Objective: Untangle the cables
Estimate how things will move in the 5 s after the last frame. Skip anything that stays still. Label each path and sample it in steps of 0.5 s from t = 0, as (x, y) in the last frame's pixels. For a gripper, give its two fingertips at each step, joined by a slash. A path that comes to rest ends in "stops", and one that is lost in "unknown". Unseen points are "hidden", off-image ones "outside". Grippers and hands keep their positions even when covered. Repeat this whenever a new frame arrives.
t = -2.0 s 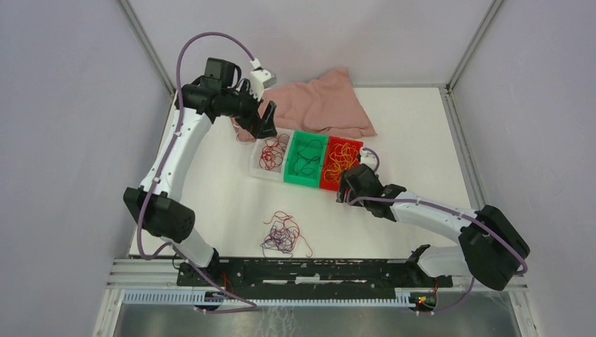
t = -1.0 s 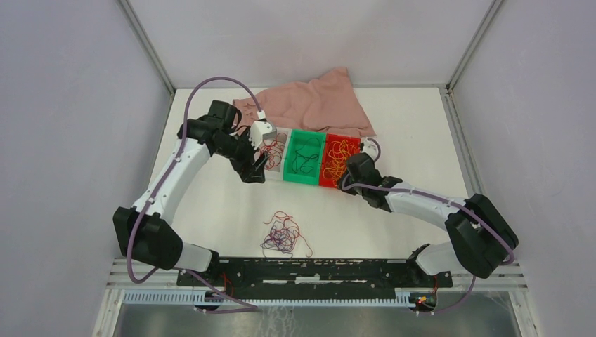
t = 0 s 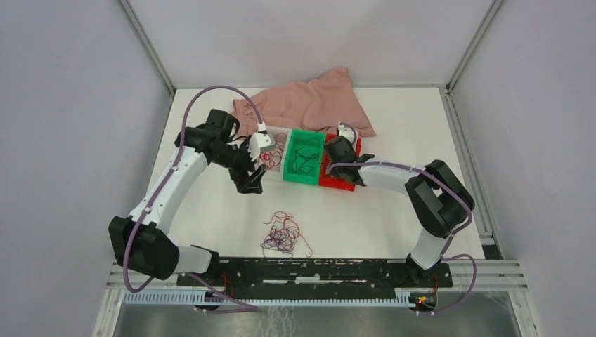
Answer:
tangled red and purple cables: (284, 234) (284, 234) (284, 234) (284, 231) (288, 215) (288, 207) (284, 199) (275, 200) (269, 200) (274, 197) (274, 195)
thin dark purple cable: (280, 238) (280, 238) (280, 238) (280, 236) (282, 217) (283, 207) (279, 199) (271, 197) (267, 196) (270, 191) (271, 188)
robot's left gripper: (255, 172)/(262, 191) (254, 178)/(261, 199) (246, 167)/(256, 188) (235, 163)/(247, 181) (240, 166)/(250, 183) (261, 193)/(267, 210) (269, 185)/(275, 199) (273, 185)/(273, 185) (271, 177)/(271, 177) (272, 170)/(272, 170) (269, 164)/(277, 179)
robot's right gripper: (339, 168)/(339, 168) (322, 154)/(338, 154) (284, 216)/(293, 204) (277, 221)/(278, 216) (291, 188)/(291, 188) (291, 182)/(291, 182) (276, 173)/(276, 173) (272, 172)/(272, 172) (281, 184)/(287, 173) (268, 189)/(273, 178) (263, 183)/(263, 183)

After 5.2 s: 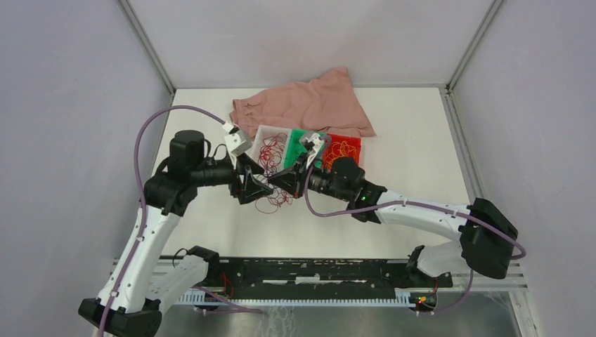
tangled red and purple cables: (275, 194) (275, 195) (276, 197) (266, 187) (259, 178) (264, 186) (267, 186) (275, 188) (277, 195) (271, 198) (289, 205)
thin dark purple cable: (272, 187) (273, 187) (275, 188) (266, 180) (261, 173) (264, 177) (267, 178) (273, 180) (273, 186) (268, 190) (274, 186)
robot's left gripper: (265, 171)/(273, 190) (265, 182)/(268, 191) (266, 179)/(266, 179) (261, 171)/(261, 171) (256, 158)/(256, 158) (259, 160)/(259, 160) (259, 162)/(259, 162) (260, 165)/(260, 165) (264, 171)/(264, 171) (268, 169)/(268, 169) (265, 145)/(265, 145)
robot's right gripper: (269, 178)/(269, 178) (274, 178)/(274, 178) (275, 179)/(275, 179) (287, 179)/(289, 178) (297, 177)/(308, 167) (260, 183)/(270, 165) (258, 168)/(269, 156) (260, 162)/(270, 152) (257, 161)/(269, 150) (253, 172)/(266, 161) (261, 183)/(275, 171)

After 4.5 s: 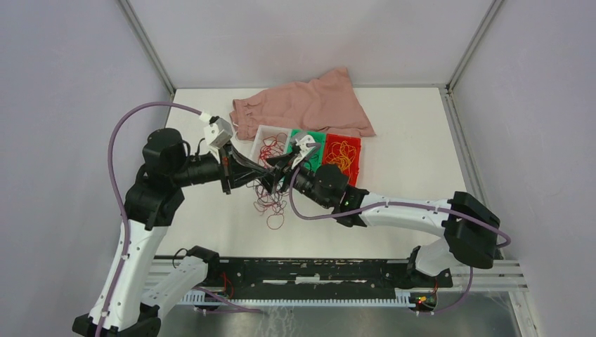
tangled red and purple cables: (270, 197) (288, 204) (296, 221) (295, 229) stops
thin dark purple cable: (267, 190) (273, 186) (268, 171) (261, 123) (276, 150) (289, 152) (302, 147) (305, 146) (305, 147) (305, 153) (305, 158)
robot's left gripper: (268, 171)/(268, 171) (266, 147)/(266, 147) (248, 99)/(248, 99) (227, 62)/(227, 62) (260, 92)/(260, 92) (287, 103)/(287, 103) (299, 100)/(299, 100) (303, 102)/(303, 102) (304, 104)/(304, 104) (311, 121)/(311, 121) (310, 133)/(310, 133)
robot's right gripper: (253, 170)/(266, 159) (260, 182)/(273, 171) (278, 197)/(292, 187) (283, 204)/(297, 194) (282, 170)/(299, 158) (325, 155)/(346, 152) (345, 158)/(365, 158) (350, 158)/(370, 159) (353, 157)/(373, 159) stops

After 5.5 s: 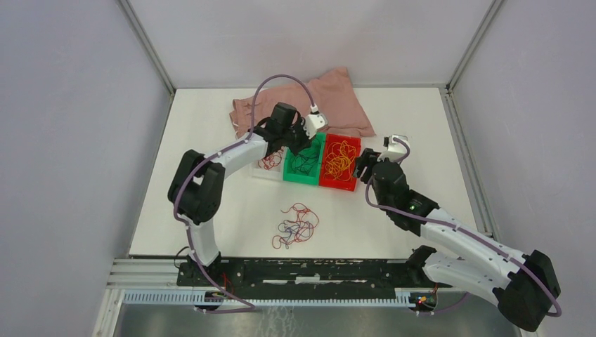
tangled red and purple cables: (296, 226) (296, 226) (296, 226) (296, 226) (294, 227) (295, 227) (294, 224) (293, 221) (292, 215) (293, 206) (294, 196)
robot's left gripper: (311, 146)/(311, 146) (305, 135)/(313, 150) (283, 123)/(295, 143) (270, 145)/(281, 164) (271, 144)/(281, 164) (270, 166)/(278, 185) (273, 157)/(280, 177) (273, 155)/(280, 176) (269, 160)/(277, 182) (271, 174)/(279, 194) (274, 163)/(281, 176)
robot's right gripper: (357, 158)/(375, 160) (352, 160)/(369, 162) (315, 196)/(328, 192) (308, 218)/(317, 212) (313, 208)/(313, 208) (297, 191)/(304, 187) (289, 210)/(298, 201) (292, 204)/(292, 204) (281, 176)/(281, 176) (282, 160)/(282, 160) (284, 158)/(284, 158)

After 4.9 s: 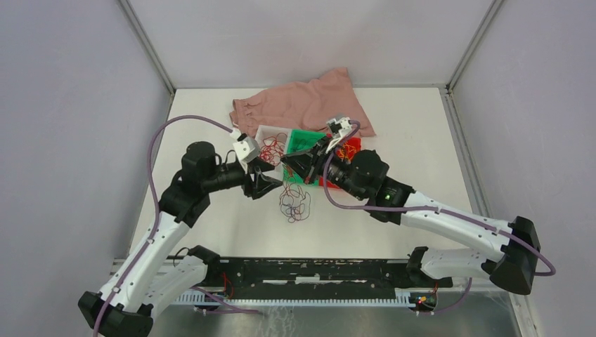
tangled red and purple cables: (294, 197) (296, 208) (287, 212) (281, 199) (280, 199) (278, 192) (277, 175) (281, 172) (274, 159) (260, 142) (248, 133)
robot's left gripper: (275, 167)/(282, 182) (280, 162)/(283, 172) (283, 170)/(283, 173) (279, 166)/(279, 166) (278, 157)/(278, 157) (279, 150)/(279, 150) (270, 126)/(270, 126) (256, 97)/(256, 97) (230, 55)/(230, 55) outside outside
robot's right gripper: (282, 157)/(282, 157) (282, 173)/(282, 173) (276, 180)/(277, 178) (293, 171)/(299, 161) (273, 180)/(283, 168) (260, 176)/(271, 166) (271, 192)/(282, 186) (289, 203)/(292, 201) (294, 209)/(303, 205) (293, 209)/(307, 203) (293, 175)/(307, 170)

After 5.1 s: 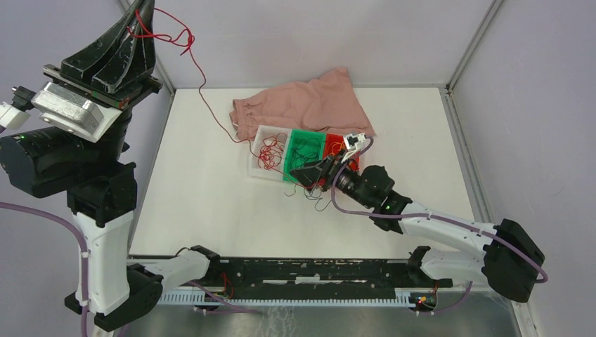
tangled red and purple cables: (246, 131) (224, 139) (203, 132) (233, 138) (265, 164) (274, 178) (282, 195) (289, 209) (295, 211) (291, 214) (283, 210)
robot's left gripper: outside outside (168, 2)/(168, 2) (186, 15)/(186, 15) (221, 46)/(221, 46) (237, 90)/(243, 98) (260, 135)/(266, 152) (266, 158)/(269, 186) (273, 164)/(280, 190) (285, 180)/(288, 193) (286, 178)/(286, 178)
robot's right gripper: (290, 171)/(304, 164) (293, 181)/(309, 176) (287, 197)/(299, 185) (261, 195)/(272, 174) (257, 175)/(258, 173) (272, 164)/(272, 164) (277, 165)/(277, 165) (280, 164)/(280, 164) (273, 167)/(273, 167) (264, 164)/(264, 164) (267, 167)/(279, 156)

